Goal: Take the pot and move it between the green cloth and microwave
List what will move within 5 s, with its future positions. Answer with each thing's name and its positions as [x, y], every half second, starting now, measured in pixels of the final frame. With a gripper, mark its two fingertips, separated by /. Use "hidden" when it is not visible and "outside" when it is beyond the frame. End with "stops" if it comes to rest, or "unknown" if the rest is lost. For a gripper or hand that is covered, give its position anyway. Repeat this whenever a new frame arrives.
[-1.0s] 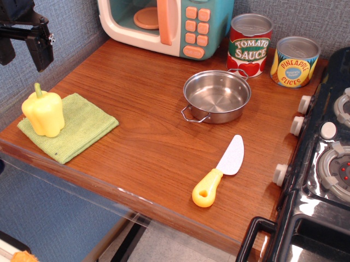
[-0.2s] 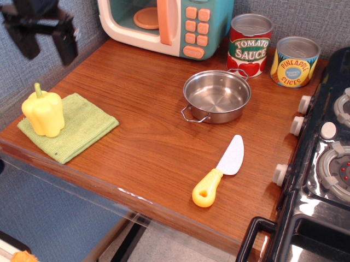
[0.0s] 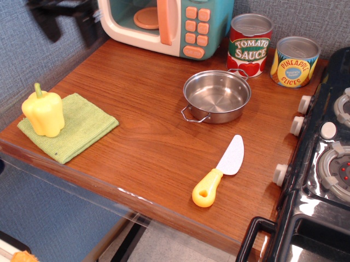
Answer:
steel pot: [217, 96] [217, 96] [217, 96] [217, 96] [217, 96] [217, 99] [218, 101] [176, 41] [149, 37] [127, 54] [96, 65]
black robot gripper: [54, 41]/[90, 47] [123, 52]/[159, 59] [166, 67]/[201, 77] [174, 78]/[209, 88] [171, 94]/[202, 105] [177, 97]/[196, 103] [184, 99]/[191, 102] [143, 42]/[149, 43] [117, 38]/[124, 39] [97, 54]/[104, 56] [65, 64]/[73, 66]

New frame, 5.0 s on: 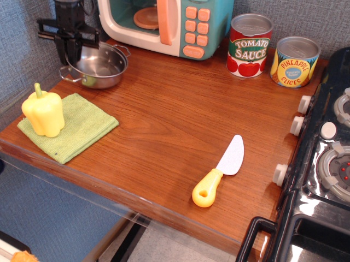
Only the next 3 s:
steel pot: [96, 65] [112, 71] [110, 74] stops
black robot gripper: [65, 64]/[73, 66] [81, 70]/[90, 73] [77, 71]/[91, 75] [72, 38]/[102, 45] [69, 33]/[102, 42] stops

